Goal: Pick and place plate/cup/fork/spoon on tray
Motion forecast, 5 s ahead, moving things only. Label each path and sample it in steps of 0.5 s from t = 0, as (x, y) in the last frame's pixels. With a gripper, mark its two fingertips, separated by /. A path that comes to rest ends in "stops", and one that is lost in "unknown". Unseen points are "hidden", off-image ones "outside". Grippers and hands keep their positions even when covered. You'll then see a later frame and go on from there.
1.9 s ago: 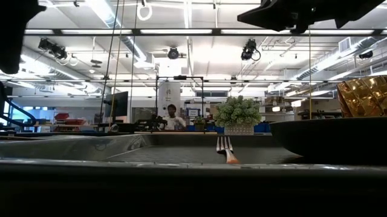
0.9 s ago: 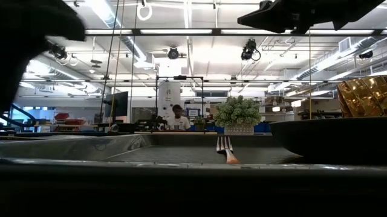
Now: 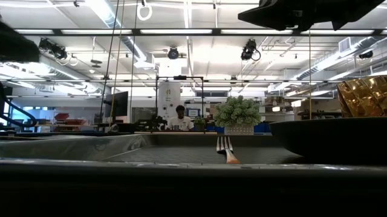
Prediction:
spoon with wooden handle: hidden hidden hidden hidden (10, 137) (27, 132) (53, 130) (103, 114) (151, 96) (168, 113) (161, 131)
robot's left gripper: outside outside outside outside outside outside (76, 133)/(84, 130) (123, 121)/(130, 118) (164, 103)/(170, 98) (184, 113)/(190, 110) (180, 131)/(187, 128)

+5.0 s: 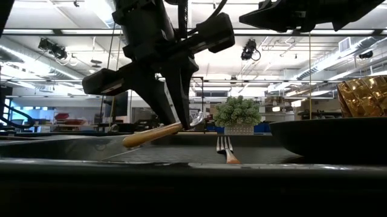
spoon with wooden handle: (161, 131) (182, 151) stops
robot's left gripper: (180, 131)/(187, 128) (178, 151)/(195, 145) (178, 132)/(200, 123) (196, 90)/(211, 80) (237, 106)/(250, 100) (238, 107)/(249, 104) (238, 128)/(248, 128) (227, 133)/(236, 135) (223, 135)/(232, 137) (226, 134)/(236, 135) (213, 90)/(220, 91)
robot's right gripper: (244, 19)/(241, 19) (244, 19)/(241, 19) (244, 20)/(241, 20) (244, 20)/(241, 19) (251, 18)/(248, 18) (254, 9)/(251, 9) (255, 6)/(252, 6) stops

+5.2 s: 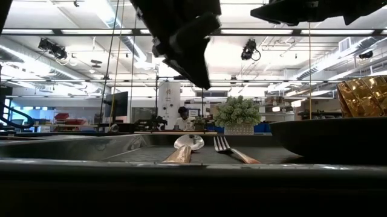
robot's left gripper: (203, 86)/(210, 87) (183, 68)/(186, 70) (191, 59)/(191, 63) (153, 64)/(151, 69) (131, 46)/(130, 48) (99, 27)/(98, 25) (96, 15)/(96, 15) (92, 19)/(92, 19) (90, 17)/(90, 17) (88, 34)/(87, 34) (87, 38)/(87, 38)
robot's right gripper: (255, 11)/(252, 11) outside outside (258, 3)/(259, 6) (276, 9)/(275, 13) (288, 13)/(288, 17) (292, 27)/(291, 31) (290, 33)/(290, 37) (289, 40)/(289, 44) stops

